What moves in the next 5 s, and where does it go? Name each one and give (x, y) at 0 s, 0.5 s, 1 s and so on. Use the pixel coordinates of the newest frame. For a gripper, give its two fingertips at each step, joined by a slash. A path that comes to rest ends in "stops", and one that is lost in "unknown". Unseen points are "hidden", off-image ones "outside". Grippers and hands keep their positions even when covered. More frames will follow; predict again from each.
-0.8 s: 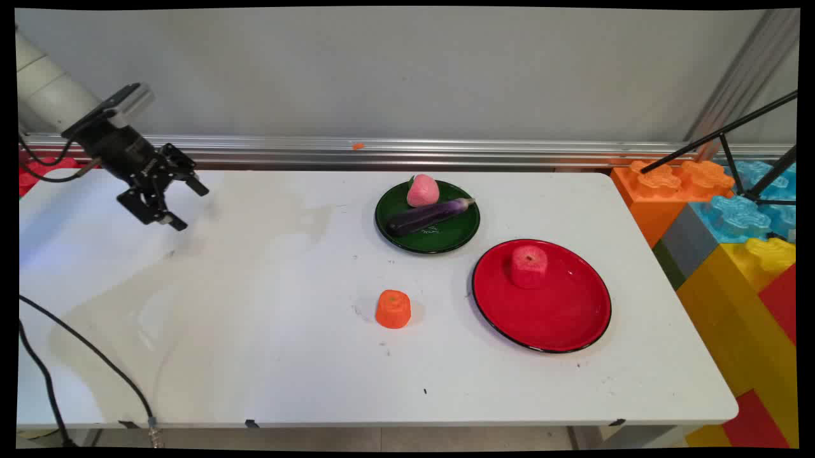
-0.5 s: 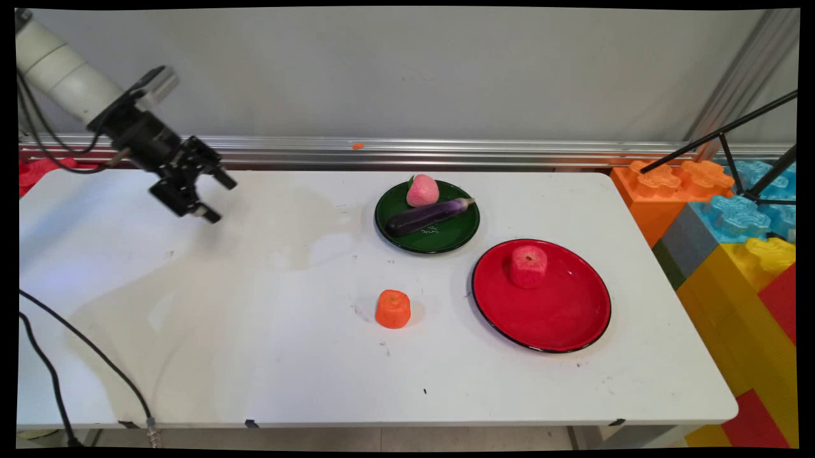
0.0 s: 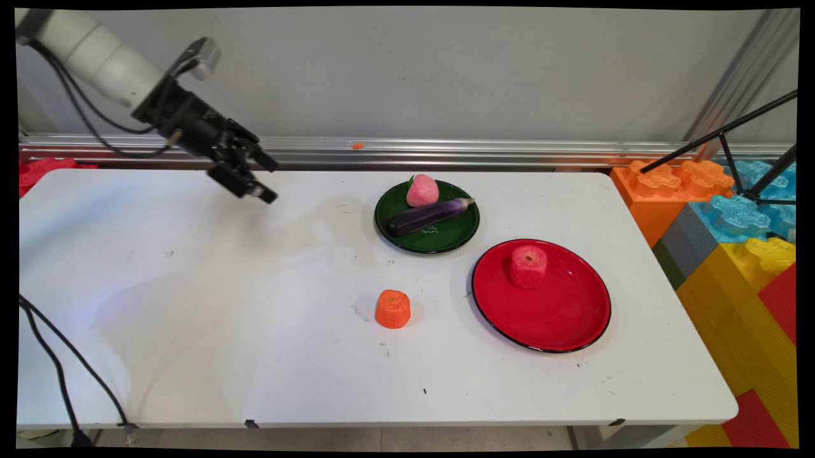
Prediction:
purple eggplant: (429, 216) (429, 216) (429, 216) (429, 216) (429, 216) (431, 216) (435, 211) (440, 199) (429, 190) (412, 189) (388, 211)
black robot gripper: (273, 200)/(275, 168) (320, 206)/(312, 175) (365, 219)/(350, 190) (391, 229)/(376, 200) (415, 237)/(400, 209) (420, 233)/(410, 211) (425, 225)/(417, 208) (428, 212)/(421, 195) (411, 201)/(408, 183) (389, 198)/(390, 180) (363, 218)/(369, 199)

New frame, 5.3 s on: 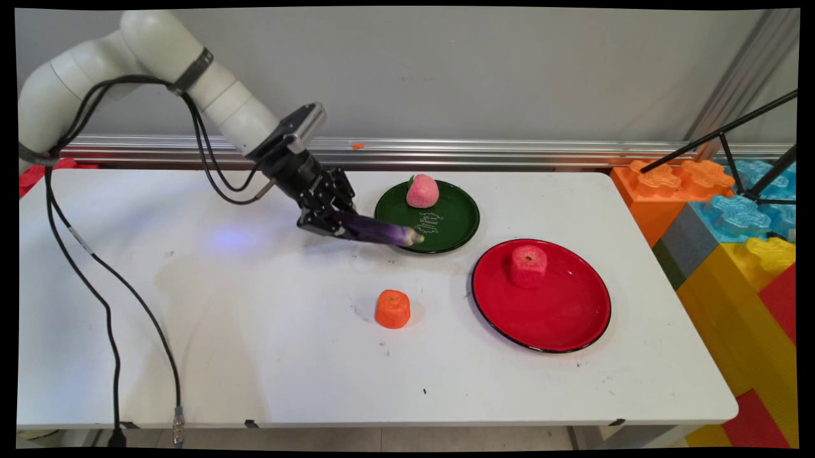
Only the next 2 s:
purple eggplant: (376, 230) (372, 252) (370, 260) (367, 268) (365, 274)
black robot gripper: (352, 237)/(359, 218) (348, 256)/(356, 235) (346, 264)/(354, 244) (345, 271)/(353, 251) (344, 276)/(353, 257)

